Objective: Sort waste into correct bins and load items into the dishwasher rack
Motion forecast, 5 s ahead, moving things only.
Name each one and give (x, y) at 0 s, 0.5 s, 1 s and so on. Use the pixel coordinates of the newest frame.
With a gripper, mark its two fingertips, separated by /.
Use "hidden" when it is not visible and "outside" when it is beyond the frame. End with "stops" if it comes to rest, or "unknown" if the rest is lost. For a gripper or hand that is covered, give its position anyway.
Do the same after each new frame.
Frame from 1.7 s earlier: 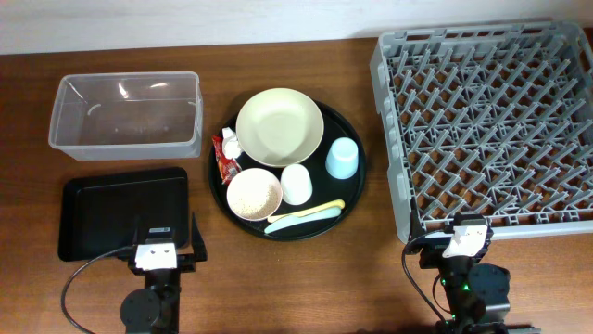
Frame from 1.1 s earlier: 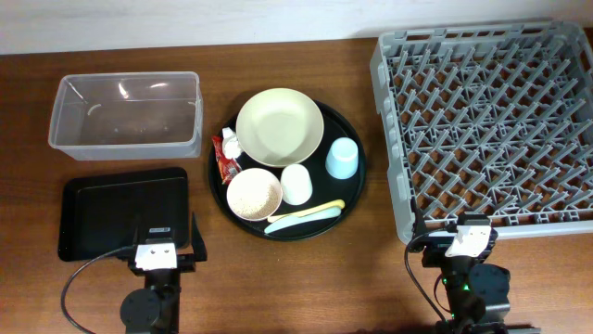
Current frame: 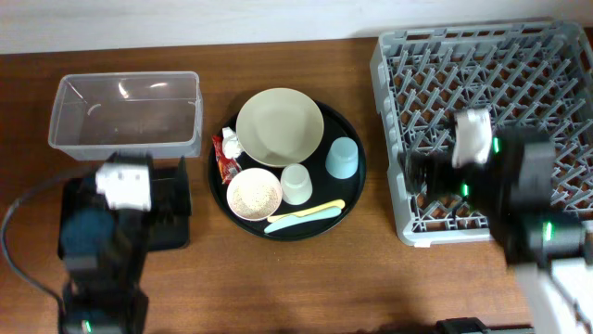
light blue cup: (342, 159) (342, 159) (342, 159) (342, 159) (341, 159) (341, 159) (344, 152) (372, 100) (536, 104) (545, 112) (549, 120)
robot's left gripper: (119, 155)/(181, 158) (161, 122)/(210, 130) (163, 115)/(212, 124) (182, 119)/(229, 131) stops
robot's right gripper: (401, 153)/(448, 145) (350, 122)/(390, 116) (330, 153)/(370, 141) (327, 145)/(366, 134) (325, 159)/(360, 150) (330, 159)/(355, 153) (333, 147)/(359, 141) (361, 98)/(392, 91) (528, 91)/(562, 103) (551, 98)/(585, 113) (543, 102)/(575, 117)

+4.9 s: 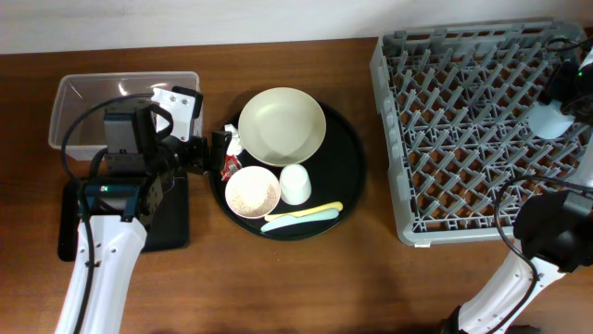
light blue cup: (552, 118) (538, 129) (526, 138) (522, 139) stops
robot's left gripper: (183, 123)/(229, 134) (183, 124)/(229, 134) (183, 123)/(229, 134) (183, 123)/(229, 134) (183, 123)/(229, 134) (182, 119)/(229, 131) (149, 135)/(200, 137) (85, 159)/(139, 140) stops
robot's right gripper: (544, 103)/(576, 117) (530, 113)/(561, 126) (517, 125)/(546, 138) (515, 120)/(548, 135) (505, 119)/(545, 139) (382, 91)/(422, 89) (279, 190)/(308, 167) (289, 193)/(314, 173) (284, 190)/(307, 173) (279, 194)/(307, 175) (285, 190)/(307, 174)

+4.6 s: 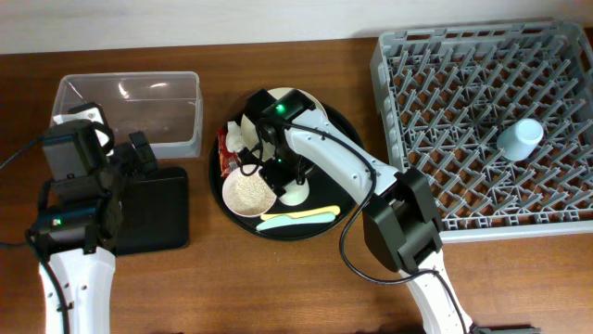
white cup: (293, 186) (298, 185) (391, 161) (484, 138) (561, 121) (578, 125) (581, 127) (572, 130) (568, 134) stops
robot's right gripper: (280, 193)/(306, 175) (288, 190)/(311, 174) (347, 142)/(375, 132) (482, 107)/(516, 114) (565, 112)/outside outside (581, 115)/outside (570, 117)/outside (568, 115)/outside (571, 112)/outside (551, 113)/(577, 133)

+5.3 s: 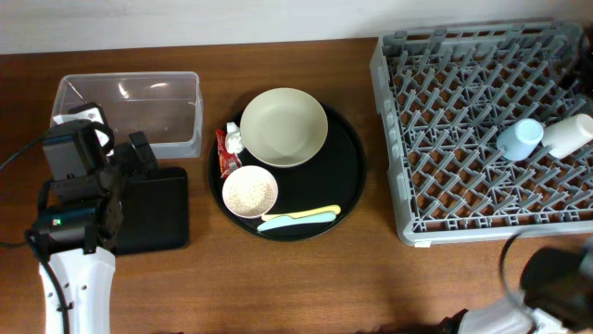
large cream bowl: (284, 127) (284, 127) (284, 127) (288, 126) (294, 125) (301, 124) (308, 125) (317, 131) (334, 121) (358, 100) (383, 78)
pink bowl of rice: (249, 191) (249, 191) (249, 191) (250, 189) (250, 187) (251, 184) (248, 180) stops
red wrapper: (227, 154) (227, 154) (227, 154) (228, 152) (230, 149) (232, 146) (235, 139) stops
crumpled white tissue: (234, 138) (234, 138) (234, 138) (237, 136) (242, 133) (247, 129) (252, 126) stops
light blue plastic knife: (296, 220) (296, 220) (296, 220) (296, 219) (295, 218) (295, 216) (288, 217) stops
robot's right gripper: (546, 64)/(587, 88) (324, 109)/(359, 102) (305, 138)/(334, 133) (308, 130)/(335, 130) (317, 126)/(330, 126) (342, 124)/(342, 124) (350, 120)/(350, 120) (361, 126)/(361, 126) (378, 116)/(378, 116) (416, 77)/(416, 77) (432, 50)/(433, 50)

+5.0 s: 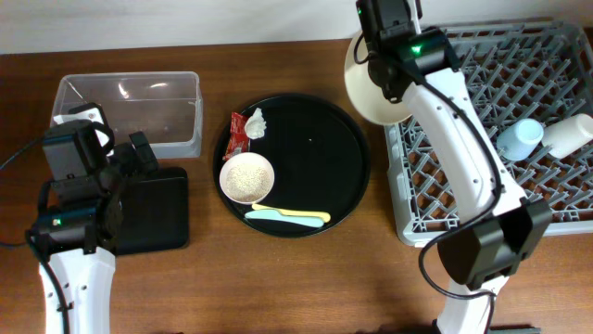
large cream bowl: (383, 78) (460, 59) (524, 55) (538, 52) (535, 48) (522, 52) (505, 56) (485, 67) (467, 85) (455, 96) (455, 96)
robot's right gripper: (432, 50)/(433, 50) (505, 16)/(506, 15) (566, 11)/(567, 10) (571, 4)/(571, 3) (558, 7)/(558, 7) (535, 13)/(535, 13) (504, 19)/(506, 16) (457, 38)/(467, 21) (395, 61)/(413, 35) (366, 78)/(413, 60) (281, 105)/(319, 90)

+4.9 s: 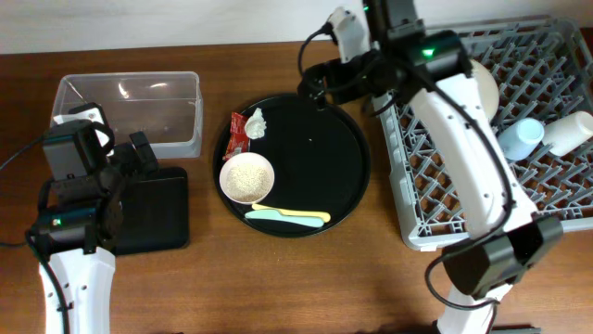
light blue plastic knife: (284, 218) (284, 218) (284, 218) (284, 218) (284, 218) (284, 218) (284, 218) (284, 216) (292, 206) (304, 200) (310, 196)
robot's left gripper: (86, 160)/(140, 141) (86, 160)/(140, 141) (103, 149)/(155, 134) (182, 126)/(229, 131) (111, 133)/(161, 121) (100, 136)/(150, 121) stops
robot's right gripper: (297, 94)/(335, 82) (267, 123)/(309, 106) (303, 115)/(347, 111) (329, 120)/(372, 119) (303, 203)/(314, 192) (300, 225)/(308, 207) (303, 221)/(309, 205) (306, 220)/(311, 207) (314, 214)/(317, 206) (326, 209)/(329, 202) (335, 206)/(336, 205)

